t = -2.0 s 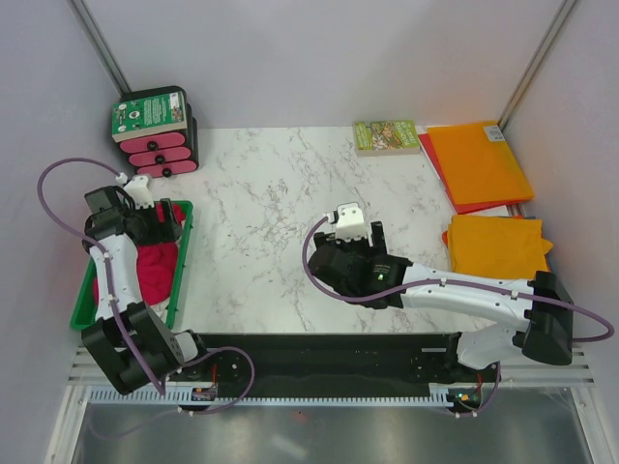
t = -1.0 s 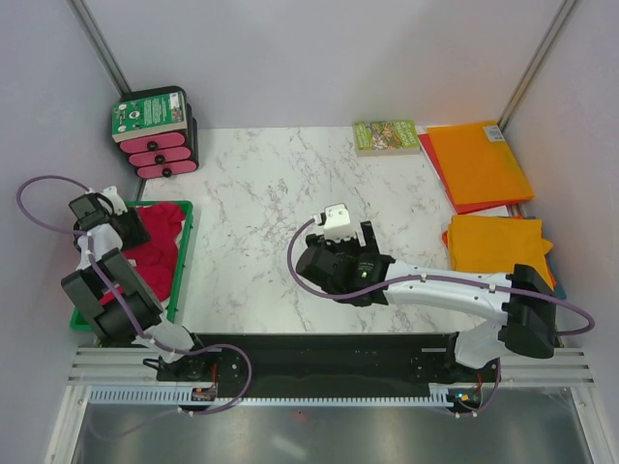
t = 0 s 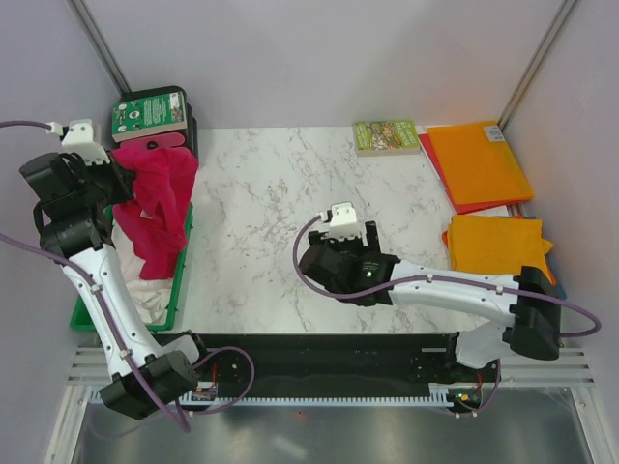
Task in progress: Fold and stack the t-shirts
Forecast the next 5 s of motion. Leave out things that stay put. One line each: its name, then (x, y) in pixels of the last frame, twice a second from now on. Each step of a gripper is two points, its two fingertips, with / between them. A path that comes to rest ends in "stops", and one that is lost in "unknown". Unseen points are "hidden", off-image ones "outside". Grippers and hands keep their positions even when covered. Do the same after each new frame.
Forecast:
red t-shirt: (155, 205) (224, 179) (275, 219) (287, 230) (288, 231) (288, 231) (285, 231) (278, 232) (273, 232) (277, 230) (290, 225)
robot's left gripper: (132, 172)/(132, 172) (206, 147)/(206, 147) (266, 191)/(266, 191) (230, 168)/(259, 178) (242, 210)/(261, 219) (249, 226)/(265, 233) (245, 232)/(245, 232) (223, 214)/(223, 214) (224, 219)/(224, 219) (225, 223)/(225, 223) (202, 191)/(202, 191)
robot's right gripper: (331, 243)/(367, 238) (365, 214)/(405, 216) (367, 218)/(407, 220) (362, 218)/(401, 218) (353, 230)/(390, 227) (349, 232)/(385, 229) (352, 231)/(387, 229) (336, 234)/(355, 232) (326, 223)/(343, 222) (333, 226)/(333, 226) (412, 171)/(412, 171)

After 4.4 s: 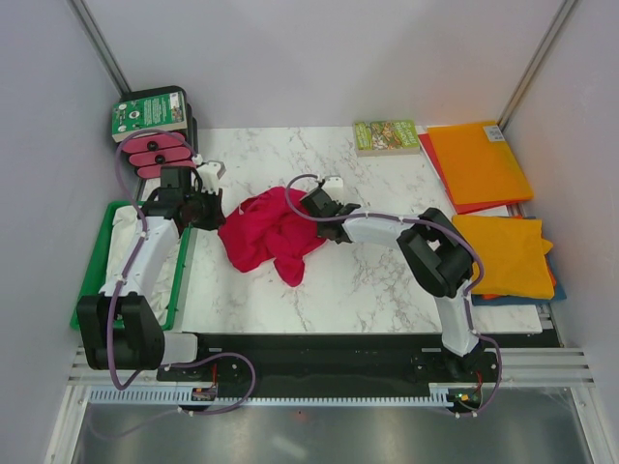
red t-shirt: (274, 232) (287, 225) (300, 229) (319, 226) (330, 243) (316, 223) (311, 214) stops
robot's left gripper: (224, 221)/(224, 221) (214, 214)/(214, 214) (184, 176)/(184, 176) (172, 184)/(172, 184) (185, 188)/(185, 188) (203, 170)/(218, 171) (191, 180)/(221, 185) (190, 244)/(219, 248) (206, 250)/(215, 249) (203, 257)/(220, 256) (203, 264)/(218, 263)
robot's right gripper: (331, 227)/(331, 227) (373, 205)/(373, 205) (442, 163)/(442, 163) (488, 142)/(488, 142) (479, 134)/(479, 134) (416, 129)/(424, 130) (383, 145)/(411, 149) (355, 238)/(382, 236) stops

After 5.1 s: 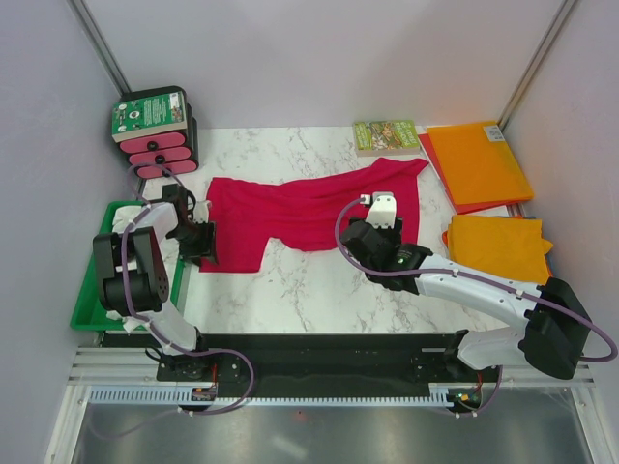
robot's left gripper: (203, 264)/(216, 263) (201, 266)/(212, 265) (202, 267)/(202, 267) (208, 264)/(208, 264) (216, 248)/(216, 248) (217, 247)/(217, 247) (217, 247)/(217, 247) (216, 246)/(216, 246) (197, 183)/(197, 183) (139, 176)/(139, 176) (122, 194)/(122, 194)
robot's right gripper: (359, 237)/(385, 237) (359, 236)/(385, 237) (359, 235)/(386, 236) (365, 240)/(390, 241) (400, 256)/(418, 262) (397, 248)/(415, 253) (400, 246)/(417, 253) (403, 251)/(403, 251) (431, 153)/(431, 153) (500, 122)/(500, 122) (516, 146)/(516, 146)

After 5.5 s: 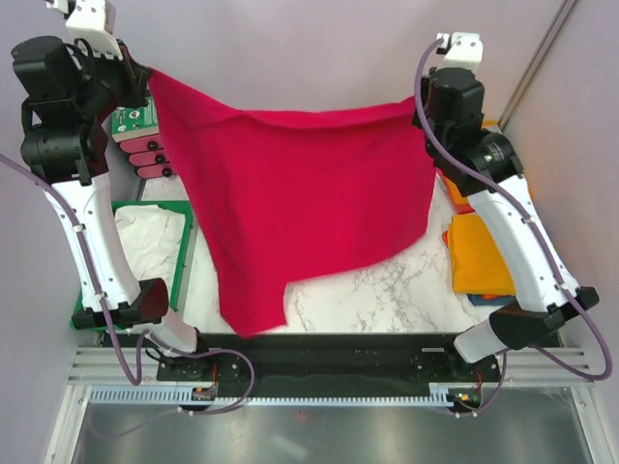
red t-shirt: (295, 198) (290, 165) (313, 250) (316, 265) (313, 232) (316, 221) (317, 226) (317, 232) (317, 235) stops
robot's left gripper: (148, 68)/(148, 68) (111, 165)/(111, 165) (95, 187)/(95, 187) (182, 140)/(182, 140) (208, 117)/(208, 117) (231, 111)/(231, 111) (226, 125)/(226, 125) (224, 145)/(224, 145) (225, 159)/(225, 159) (228, 185)/(228, 185) (231, 198)/(231, 198)
robot's right gripper: (430, 97)/(430, 97) (505, 133)/(505, 133) (544, 130)/(544, 130) (426, 160)/(426, 160) (418, 145)/(418, 145) (420, 148)/(420, 148) (423, 149)/(423, 149) (425, 159)/(425, 159) (425, 167)/(425, 167) (426, 176)/(426, 176) (425, 190)/(425, 190)

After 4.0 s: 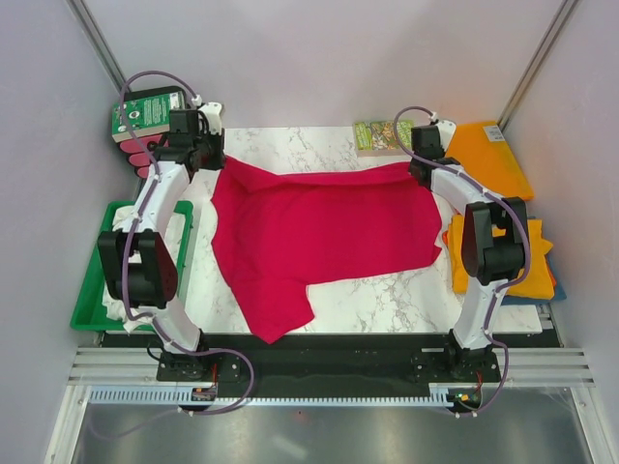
robot's left gripper: (225, 159)/(225, 159) (228, 188)/(228, 188) (231, 198)/(231, 198) (220, 198)/(242, 201) (224, 178)/(247, 180) (237, 193)/(257, 195) (232, 185)/(256, 188) (239, 194)/(255, 195) (235, 187)/(250, 188) (221, 166)/(241, 171) (224, 182)/(244, 185)
robot's right gripper: (425, 169)/(425, 169) (426, 177)/(426, 177) (425, 191)/(425, 191) (416, 182)/(439, 191) (422, 169)/(422, 169) (410, 184)/(410, 184) (391, 171)/(416, 181) (378, 172)/(382, 173) (371, 182)/(376, 183) (373, 181)/(379, 183) (384, 190)/(384, 190)

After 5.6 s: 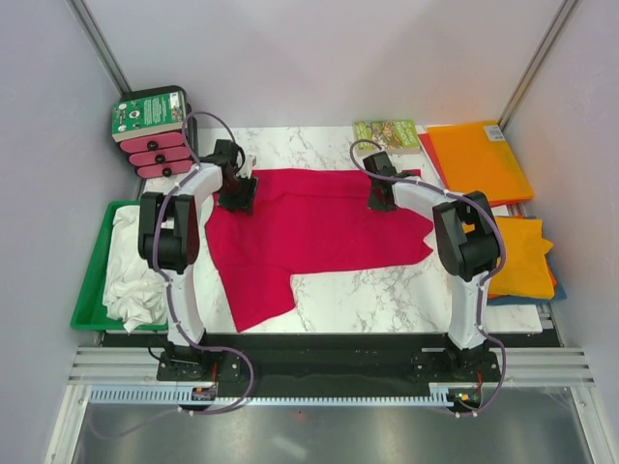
red t-shirt: (307, 231) (302, 215) stops
robot's left gripper: (235, 212)/(251, 215) (230, 193)/(247, 195) (229, 192)/(247, 195) (231, 237)/(248, 240) (227, 243)/(244, 246) (216, 204)/(235, 205) (219, 224)/(237, 225) (216, 244)/(234, 246) (210, 246)/(227, 247) (202, 210)/(228, 214) (186, 229)/(216, 229)
robot's right gripper: (380, 209)/(380, 209) (371, 194)/(371, 194) (376, 201)/(379, 201) (379, 231)/(381, 231) (376, 237)/(382, 237) (375, 193)/(383, 195) (376, 218)/(382, 219) (376, 238)/(381, 239) (383, 237)/(390, 238) (369, 202)/(400, 205) (391, 214)/(427, 215)

